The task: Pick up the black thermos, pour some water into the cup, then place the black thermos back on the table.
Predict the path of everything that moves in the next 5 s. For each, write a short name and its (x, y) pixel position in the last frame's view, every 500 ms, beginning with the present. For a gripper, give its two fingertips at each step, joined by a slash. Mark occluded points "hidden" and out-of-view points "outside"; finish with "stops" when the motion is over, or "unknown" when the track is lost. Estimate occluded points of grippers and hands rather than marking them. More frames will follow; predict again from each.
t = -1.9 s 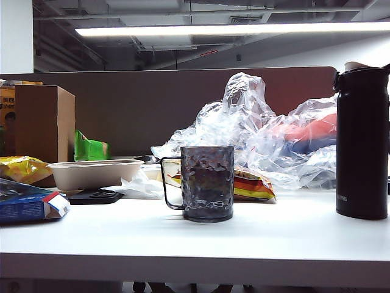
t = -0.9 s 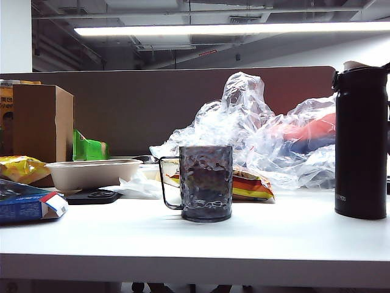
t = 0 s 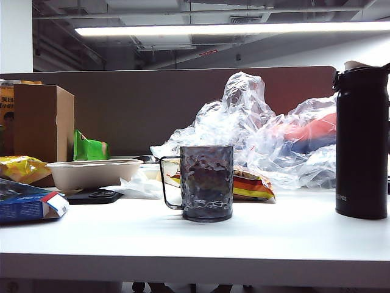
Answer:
black thermos: (363, 140) (363, 140) (363, 140) (363, 140) (363, 140) (363, 140) (363, 140) (362, 140) (317, 91) (284, 92) (272, 95)
robot's left gripper: outside (150, 22)/outside (148, 25)/(187, 2) (147, 31)/(187, 9) (145, 42)/(185, 21) (145, 44)/(184, 23) (145, 44)/(184, 23) (144, 44)/(184, 24) (146, 39)/(185, 16) (152, 107)/(191, 94) (149, 107)/(189, 96)
robot's right gripper: outside (360, 71)/outside (364, 115)/outside (354, 140)/outside (345, 139)/outside (342, 140)/outside (338, 148)/outside (338, 144)/(378, 141) (283, 65)/(311, 56) (277, 135)/(283, 108) (271, 118)/(268, 86)

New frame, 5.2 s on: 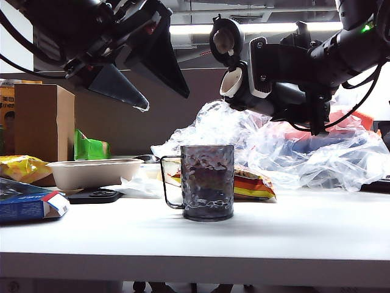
black thermos: (270, 93) (267, 91) (262, 89) (258, 88) (259, 84) (261, 83) (267, 85) (292, 100) (314, 116) (319, 132) (317, 137)
robot's left gripper: (149, 107)/(189, 96) (149, 108)/(189, 96) (147, 110)/(187, 99) (146, 112)/(186, 101) (146, 113)/(186, 103) (146, 113)/(186, 103) (145, 114)/(186, 102) stops
robot's right gripper: (271, 118)/(268, 86) (270, 117)/(268, 85) (264, 109)/(258, 75) (265, 112)/(258, 79) (265, 108)/(258, 75) (262, 108)/(260, 75) (251, 101)/(270, 85) (258, 107)/(285, 109) (297, 129)/(329, 128) (294, 136)/(327, 135) (293, 143)/(325, 142)

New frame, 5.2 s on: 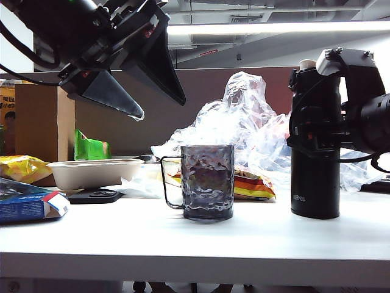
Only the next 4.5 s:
robot's left gripper: (144, 117)/(185, 104) (137, 84)/(178, 65) outside (28, 9)/(29, 8) (41, 94)/(42, 93) (44, 112)/(44, 112) (44, 114)/(44, 113) (20, 110)/(21, 109) outside outside
robot's right gripper: (292, 143)/(325, 142) (310, 124)/(356, 125) (373, 39)/(374, 39) outside outside outside outside outside outside outside

